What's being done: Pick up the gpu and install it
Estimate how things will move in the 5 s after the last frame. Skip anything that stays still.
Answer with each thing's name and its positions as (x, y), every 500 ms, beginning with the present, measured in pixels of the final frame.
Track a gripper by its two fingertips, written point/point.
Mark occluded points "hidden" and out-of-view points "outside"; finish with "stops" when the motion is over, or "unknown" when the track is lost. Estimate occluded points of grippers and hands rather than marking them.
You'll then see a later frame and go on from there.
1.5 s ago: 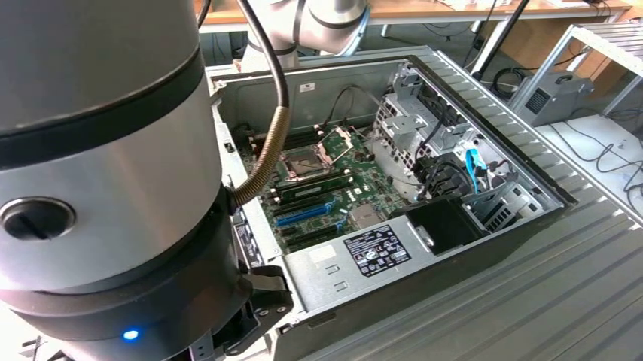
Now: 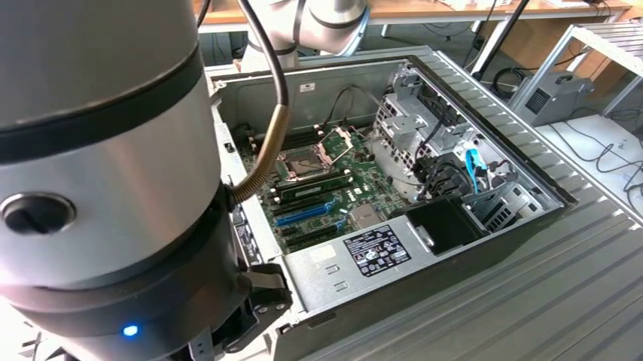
gripper: outside outside (202, 354)/(202, 355) (198, 335)/(197, 335) (194, 317)/(193, 317) (189, 297)/(189, 297) (184, 272)/(183, 272) (180, 254)/(179, 255) (178, 248)/(178, 249) (177, 242)/(176, 242) (172, 220)/(171, 220)

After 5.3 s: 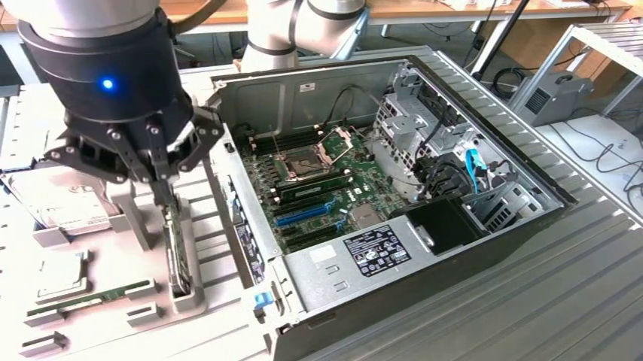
gripper: (167, 200)/(167, 200) (165, 187)/(164, 187) (163, 179)/(163, 179) (162, 170)/(161, 170) (162, 171)/(162, 171) (162, 171)/(162, 171) (162, 172)/(162, 172) (163, 175)/(163, 175) (164, 177)/(163, 177) stops

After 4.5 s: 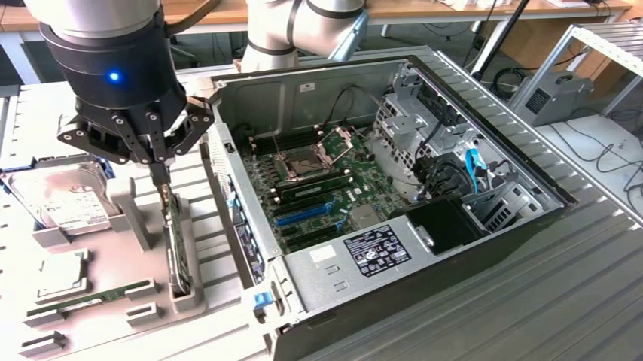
gripper: (164, 179)/(164, 180) (165, 182)/(164, 182) (166, 187)/(166, 187) (168, 193)/(167, 193) (172, 209)/(171, 209) (180, 192)/(156, 197) (182, 209)/(148, 216) stops

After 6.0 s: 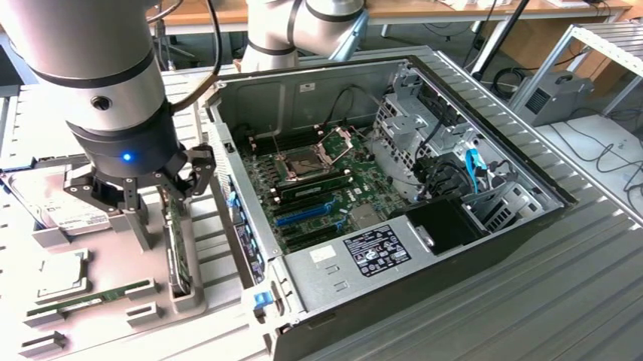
gripper: (183, 213)/(149, 220) (183, 214)/(150, 221) (184, 216)/(151, 223) (185, 220)/(152, 227) (186, 225)/(154, 232) (188, 229)/(156, 237) (188, 232)/(157, 240) (189, 235)/(158, 242) stops

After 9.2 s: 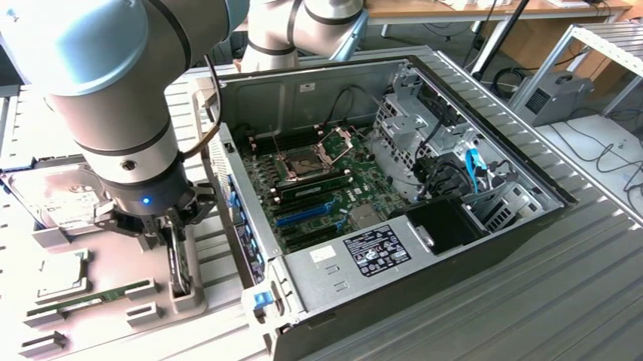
graphics card: (176, 247) (176, 246) (176, 246) (176, 245) (176, 245) (175, 243) (174, 240) (173, 237) (172, 234) stops
gripper: (186, 236)/(164, 241) (181, 237)/(169, 240) (181, 237)/(169, 240) (181, 237)/(169, 240) (181, 236)/(169, 239) (180, 233)/(168, 236) (180, 231)/(167, 234) (178, 227)/(166, 230) (177, 223)/(164, 226) stops

